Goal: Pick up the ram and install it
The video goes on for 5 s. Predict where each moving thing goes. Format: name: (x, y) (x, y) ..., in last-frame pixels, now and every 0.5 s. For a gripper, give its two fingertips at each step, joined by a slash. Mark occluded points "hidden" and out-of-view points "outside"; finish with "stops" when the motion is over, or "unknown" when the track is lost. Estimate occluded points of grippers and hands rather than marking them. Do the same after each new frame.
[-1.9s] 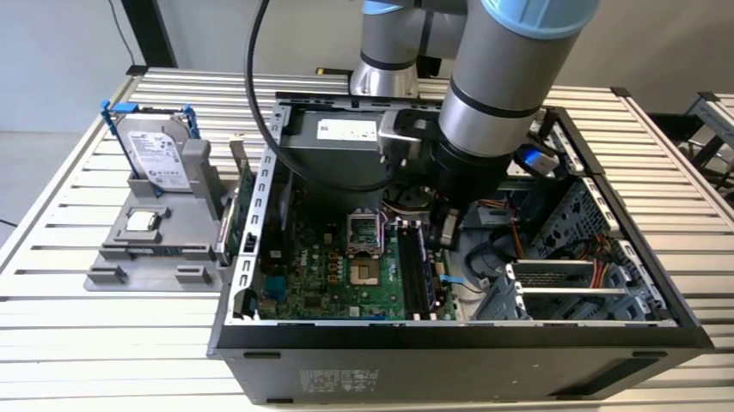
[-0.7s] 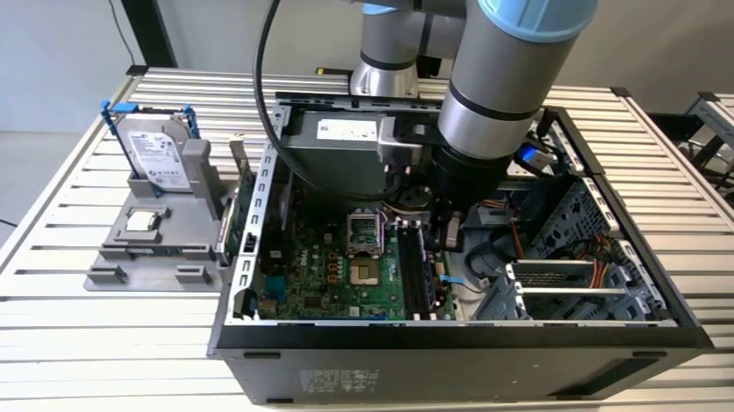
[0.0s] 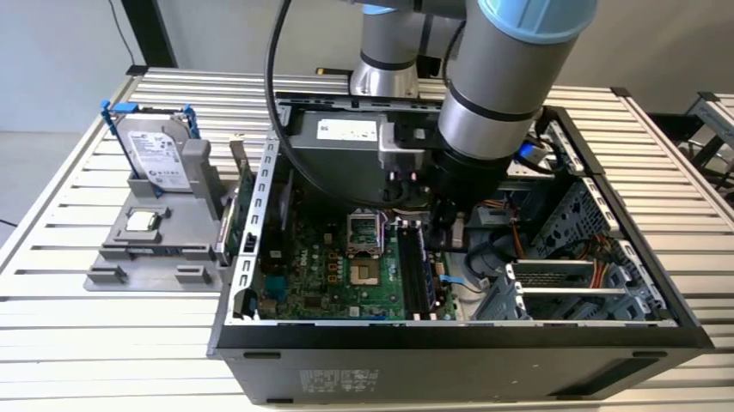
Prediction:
gripper: (432, 247)/(432, 247) (433, 248)/(433, 248) (433, 250)/(433, 250) (432, 255)/(432, 255) (430, 256)/(430, 256) (428, 258)/(428, 258) (427, 260)/(427, 260) (429, 254)/(429, 254) (432, 244)/(432, 244) (436, 233)/(436, 233) (440, 222)/(440, 222)

